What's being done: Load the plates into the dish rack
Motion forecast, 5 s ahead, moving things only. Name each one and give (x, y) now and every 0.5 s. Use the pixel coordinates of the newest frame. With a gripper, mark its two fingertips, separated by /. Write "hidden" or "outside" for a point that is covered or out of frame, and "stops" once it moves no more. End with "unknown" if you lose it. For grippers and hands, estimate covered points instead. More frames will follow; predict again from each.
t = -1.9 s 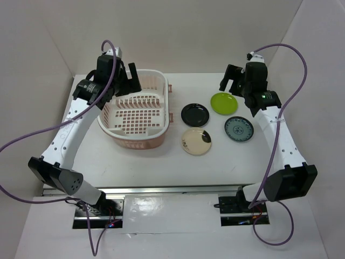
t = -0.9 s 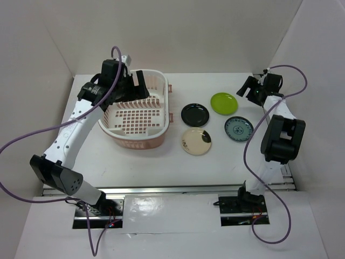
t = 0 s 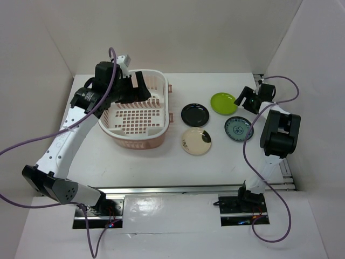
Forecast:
lime green plate: (224, 104) (224, 104) (224, 104) (224, 103) (223, 103) (218, 82) (204, 76) (186, 86) (180, 91) (163, 85) hidden
robot's left gripper: (133, 96)/(151, 94) (134, 97)/(152, 95) (134, 97)/(152, 96) (135, 97)/(152, 96) (135, 98)/(153, 96) (145, 95)/(163, 95) (154, 81)/(172, 81) (156, 82)/(172, 82) (164, 85)/(166, 85) (153, 76)/(153, 76) (122, 69)/(122, 69)
robot's right gripper: (235, 102)/(246, 108) (234, 101)/(243, 106) (233, 104)/(239, 108) (235, 105)/(236, 106) (235, 105)/(235, 105) (234, 84)/(234, 84) (220, 76)/(220, 76) (199, 80)/(199, 80) (189, 84)/(189, 84) (185, 77)/(194, 75) (184, 79)/(193, 79)

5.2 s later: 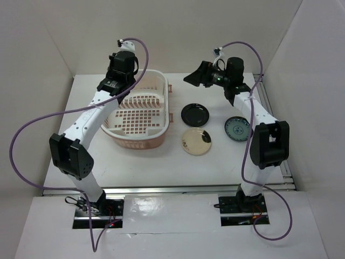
robot's left gripper: (110, 69)/(110, 69) (108, 76)/(108, 76) (111, 84)/(111, 84) (112, 83)/(112, 83) (113, 84)/(113, 84) (114, 86)/(114, 86) (115, 87)/(115, 87) (117, 91)/(117, 91) (118, 91)/(119, 91) (112, 88)/(125, 91) (113, 80)/(131, 83)
robot's right gripper: (184, 79)/(193, 79) (183, 80)/(192, 81) (182, 81)/(191, 82) (182, 81)/(191, 82) (182, 81)/(191, 82) (182, 81)/(191, 82) (182, 81)/(190, 82) (182, 81)/(190, 82) (182, 81)/(190, 82) (182, 81)/(190, 82) (186, 85)/(196, 86)

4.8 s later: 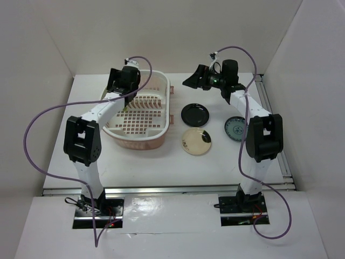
black plate: (195, 115) (195, 115) (195, 115) (195, 115) (195, 115) (195, 115) (206, 99) (186, 87) (178, 89) (176, 89) (155, 75)
robot's left gripper: (111, 84)/(128, 88) (125, 71)/(144, 73) (138, 81)/(154, 82) (136, 79)/(153, 79) (135, 79)/(152, 79) (134, 78)/(152, 79) (136, 79)/(153, 80) (153, 80)/(169, 82) (160, 81)/(168, 82) (165, 83)/(165, 83) (144, 71)/(145, 71)
robot's right gripper: (183, 83)/(192, 84) (213, 91)/(224, 95) (209, 99)/(218, 101) (204, 111)/(211, 112) (206, 114)/(208, 114) (206, 114)/(206, 114) (218, 100)/(218, 100) (200, 82)/(200, 82) (191, 81)/(191, 81) (184, 81)/(191, 79) (188, 78)/(197, 78)

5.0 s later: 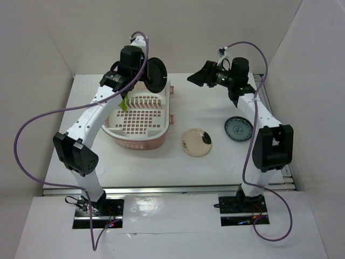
black plate: (155, 75) hidden (133, 92) (133, 93) (134, 95) stops
robot's left gripper: (145, 71)/(146, 71) (129, 75)/(130, 75) (124, 77)/(125, 77) (123, 83)/(124, 83) (126, 87)/(126, 88) (127, 89)/(128, 89) (127, 90)/(128, 90) (127, 91)/(128, 91) (126, 91)/(130, 91) (125, 89)/(132, 91) (125, 86)/(142, 88)
robot's right gripper: (188, 78)/(197, 78) (188, 78)/(197, 78) (188, 78)/(197, 79) (187, 79)/(196, 79) (187, 79)/(196, 79) (187, 79)/(196, 79) (187, 79)/(196, 79) (187, 79)/(196, 80) (187, 80)/(196, 81) (187, 80)/(196, 81) (192, 83)/(204, 86)

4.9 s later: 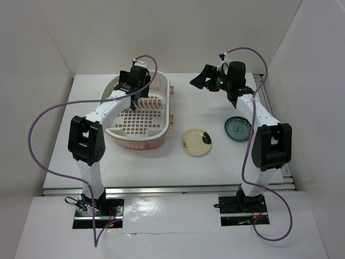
cream plate with dark patch: (196, 142) (196, 142) (196, 142) (196, 142) (196, 142) (195, 141) (200, 125) (196, 103) (184, 96) (173, 85) (150, 79)
robot's left gripper: (124, 88)/(141, 90) (146, 71)/(163, 74) (160, 87)/(174, 89) (160, 84)/(174, 86) (161, 83)/(175, 86) (161, 84)/(175, 86) (161, 84)/(175, 86) (163, 88)/(177, 89) (171, 91)/(173, 92) (165, 83)/(165, 83) (139, 70)/(139, 70)
robot's right gripper: (190, 82)/(202, 84) (201, 109)/(216, 112) (204, 137)/(217, 140) (203, 142)/(215, 146) (204, 142)/(211, 144) (208, 143)/(208, 143) (213, 128)/(213, 128) (215, 98)/(215, 98) (196, 97)/(196, 97) (191, 93)/(204, 97) (192, 97)/(205, 100)

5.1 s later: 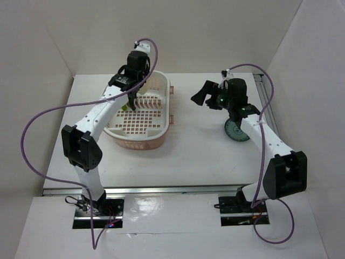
cream plate with dark patch: (143, 79) hidden (146, 95) stops
robot's left gripper: (137, 73)/(137, 73) (139, 79)/(139, 79) (139, 86)/(139, 86) (137, 87)/(137, 87) (139, 90)/(140, 90) (140, 91)/(141, 91) (139, 92)/(144, 93) (137, 87)/(152, 89) (148, 71)/(166, 73) (163, 83)/(178, 84) (165, 86)/(179, 87)
robot's right gripper: (192, 98)/(205, 101) (191, 100)/(204, 103) (189, 102)/(203, 104) (189, 102)/(203, 104) (189, 103)/(203, 105) (189, 104)/(202, 106) (188, 105)/(201, 108) (193, 105)/(208, 108) (229, 126)/(242, 138) (237, 128)/(247, 142) (240, 133)/(248, 144)

